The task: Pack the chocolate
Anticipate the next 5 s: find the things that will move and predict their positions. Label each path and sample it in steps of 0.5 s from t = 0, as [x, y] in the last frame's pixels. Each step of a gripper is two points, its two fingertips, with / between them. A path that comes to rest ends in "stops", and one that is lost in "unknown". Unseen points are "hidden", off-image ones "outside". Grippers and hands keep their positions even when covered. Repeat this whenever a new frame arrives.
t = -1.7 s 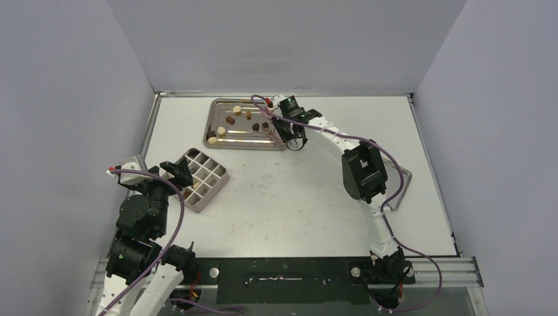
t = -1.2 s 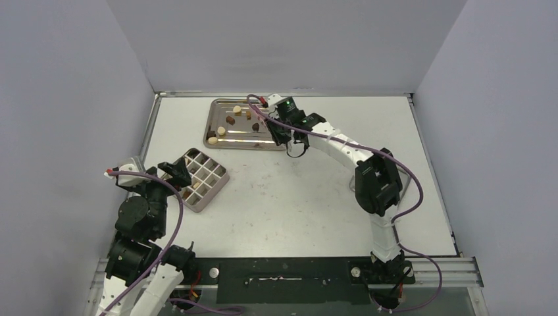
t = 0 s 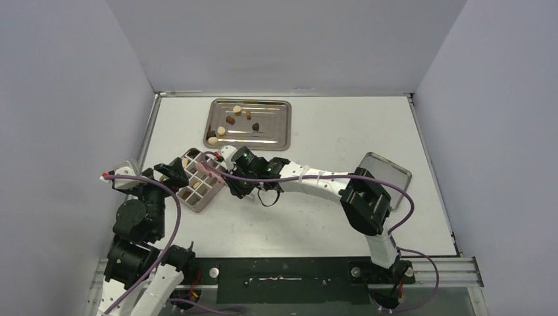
pink tongs: [226, 181] [225, 180] [241, 155] [262, 137] [252, 138] [242, 142] [241, 142] [240, 142] [239, 142] [240, 142] [243, 140]
right gripper: [233, 190]/[239, 183] [232, 190]/[238, 183] [248, 167]/[255, 160] [266, 146]/[273, 139] [257, 146]/[264, 140] [248, 150]/[254, 144] [247, 150]/[253, 144] [246, 150]/[252, 144] [244, 151]/[250, 145] [245, 151]/[251, 146] [249, 150]/[255, 144]

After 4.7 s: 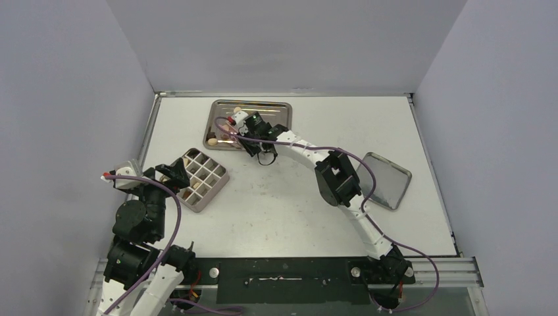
pink tongs: [242, 142] [244, 138] [231, 162] [230, 170] [230, 172] [230, 174] [231, 176] [235, 170] [238, 165] [241, 151] [260, 136]
white round chocolate: [226, 128] [227, 122] [212, 150] [212, 158] [212, 161] [212, 163] [212, 166] hidden hidden hidden [211, 168]
left gripper: [181, 160]/[188, 184] [181, 160]/[188, 184] [181, 160]/[188, 184] [181, 160]/[188, 184] [181, 160]/[188, 184] [181, 160]/[188, 184] [184, 159]/[190, 183] [198, 155]/[203, 177] [212, 153]/[215, 172] [210, 156]/[214, 175] [201, 159]/[205, 180]
right gripper: [248, 152]/[254, 146] [249, 149]/[255, 143] [237, 174]/[243, 167] [237, 182]/[243, 175] [237, 184]/[244, 177] [238, 186]/[244, 179] [239, 187]/[245, 180] [245, 184]/[252, 176] [249, 180]/[256, 171] [252, 166]/[260, 158] [265, 149]/[273, 142]

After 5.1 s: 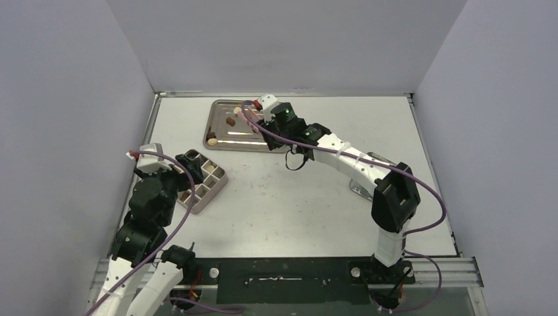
pink tongs: [267, 134] [268, 133] [268, 133] [267, 134] [266, 135] [265, 138] [264, 142] [265, 143] stops
right gripper: [269, 145]/[277, 139] [269, 143]/[277, 137] [269, 141]/[277, 135] [269, 142]/[276, 137] [268, 143]/[276, 138] [268, 147]/[276, 141] [268, 150]/[276, 144] [269, 152]/[277, 147] stops

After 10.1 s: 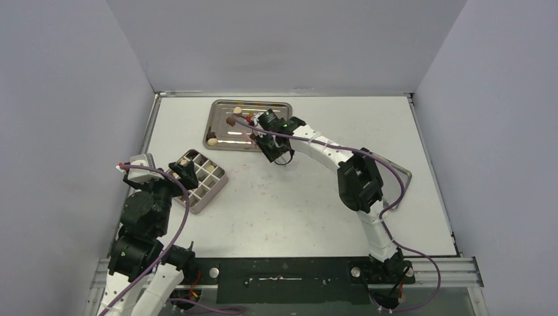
pink tongs: [264, 147] [264, 145] [266, 148] [267, 148] [269, 148] [270, 144] [263, 151] [240, 172] [241, 180] stops
dark teardrop chocolate: hidden hidden [254, 136] [254, 136] [255, 135] [255, 130] [245, 136] [216, 157] [218, 166] [217, 167] [218, 172]
right gripper: [268, 157]/[276, 151] [268, 154]/[275, 148] [270, 156]/[276, 151] [271, 156]/[277, 151] [272, 156]/[278, 150] [274, 152]/[280, 147] [267, 160]/[273, 155] [247, 182]/[252, 175] [247, 189]/[252, 182] stops

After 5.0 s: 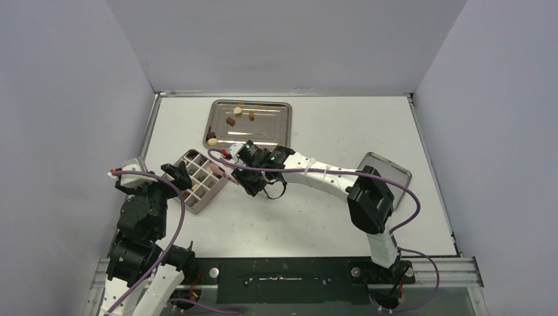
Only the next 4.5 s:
pink tongs: [238, 181] [240, 171] [242, 151] [244, 151] [252, 145] [267, 126] stops
left gripper: [184, 162]/[191, 186] [187, 162]/[194, 185] [211, 142]/[213, 161] [224, 135]/[229, 153] [219, 136]/[225, 155] [213, 148]/[215, 166] [213, 154]/[216, 171] [213, 154]/[215, 171] stops
right gripper: [246, 190]/[252, 182] [247, 181]/[253, 173] [254, 166]/[261, 157] [255, 167]/[262, 158] [261, 157]/[268, 148] [271, 136]/[279, 130] stops

